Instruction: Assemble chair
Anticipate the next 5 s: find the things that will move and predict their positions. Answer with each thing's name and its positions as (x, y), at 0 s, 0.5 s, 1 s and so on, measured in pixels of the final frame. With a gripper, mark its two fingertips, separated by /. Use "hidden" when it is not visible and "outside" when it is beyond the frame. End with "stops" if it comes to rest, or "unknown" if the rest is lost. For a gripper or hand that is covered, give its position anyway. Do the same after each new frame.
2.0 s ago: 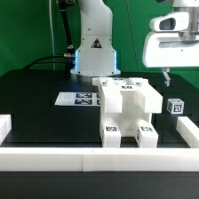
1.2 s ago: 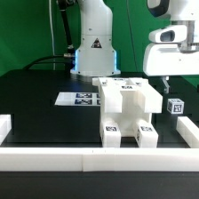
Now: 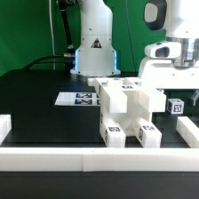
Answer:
white cube nut with markers: (176, 106) (177, 102) (179, 93) (179, 71) (175, 66) (167, 60) (163, 62) (156, 65) (149, 67) (145, 70) (148, 72)
gripper: (167, 106)/(189, 105) (173, 106)/(184, 106) (175, 94)/(187, 93) (173, 66)/(186, 66) (173, 67)/(185, 67) (162, 60)/(175, 59) (156, 64)/(169, 62) (153, 64)/(166, 63) (141, 66)/(155, 64) (139, 70)/(153, 69) (142, 71)/(156, 70)

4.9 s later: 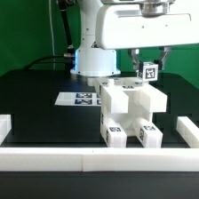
white cube nut with markers: (148, 72) (148, 72) (148, 72) (148, 71) (147, 71) (147, 72) (147, 73) (149, 74) stops
gripper: (142, 71)/(156, 70) (143, 72)/(157, 71) (143, 72)/(157, 71) (142, 70)/(156, 69) (140, 71)/(154, 70) (141, 71)/(155, 70) (142, 71)/(156, 70) (142, 73)/(156, 72) (145, 76)/(159, 75) stops

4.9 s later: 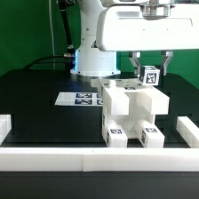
white cube nut with markers: (149, 76) (150, 76) (151, 76) (152, 77) (155, 77) (157, 77) (157, 77) (157, 77) (157, 77) (157, 77) (159, 77)
white chair assembly: (130, 111) (130, 111) (133, 111) (135, 111) (138, 111) (140, 112) stops
gripper: (143, 76)/(157, 75) (143, 76)/(157, 75) (143, 76)/(158, 76) (144, 76)/(159, 76) (147, 76)/(160, 77) (145, 76)/(164, 77) (143, 76)/(177, 77) (143, 77)/(179, 76) (144, 78)/(176, 76) (146, 78)/(171, 76) (152, 77)/(165, 76)

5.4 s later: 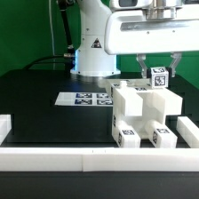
gripper: (151, 77)/(166, 77) (151, 77)/(167, 77) (153, 77)/(167, 77) (155, 77)/(168, 77) (150, 76)/(182, 77) (148, 77)/(183, 76) (148, 78)/(180, 76) (154, 78)/(172, 76) (156, 77)/(170, 76) (155, 77)/(171, 77) (156, 77)/(171, 77)

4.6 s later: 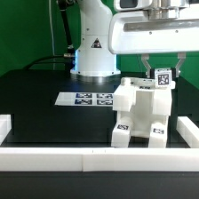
white cube nut with markers: (163, 78) (163, 78) (165, 78) (168, 79) stops
white chair assembly: (143, 110) (144, 110) (146, 110) (148, 111) (150, 111) stops
gripper: (155, 77)/(171, 77) (156, 77)/(171, 77) (159, 77)/(172, 77) (163, 77)/(173, 78) (159, 76)/(179, 78) (156, 77)/(188, 78) (154, 78)/(189, 77) (154, 79)/(187, 77) (163, 78)/(178, 77) stops

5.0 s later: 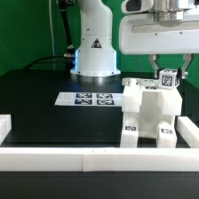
white cube nut with markers: (169, 79) (170, 79) (171, 79) (173, 79) (174, 79) stops
white chair assembly: (150, 111) (151, 111) (153, 111) (154, 111) (155, 111) (155, 111) (155, 111) (155, 111) (155, 111) (156, 111) (157, 111)
gripper: (164, 77)/(179, 78) (166, 77)/(179, 78) (169, 77)/(179, 78) (172, 77)/(180, 78) (164, 75)/(191, 78) (160, 76)/(194, 76) (158, 77)/(193, 76) (165, 77)/(185, 76) (168, 77)/(183, 77) (169, 76)/(183, 77) (171, 76)/(184, 77)

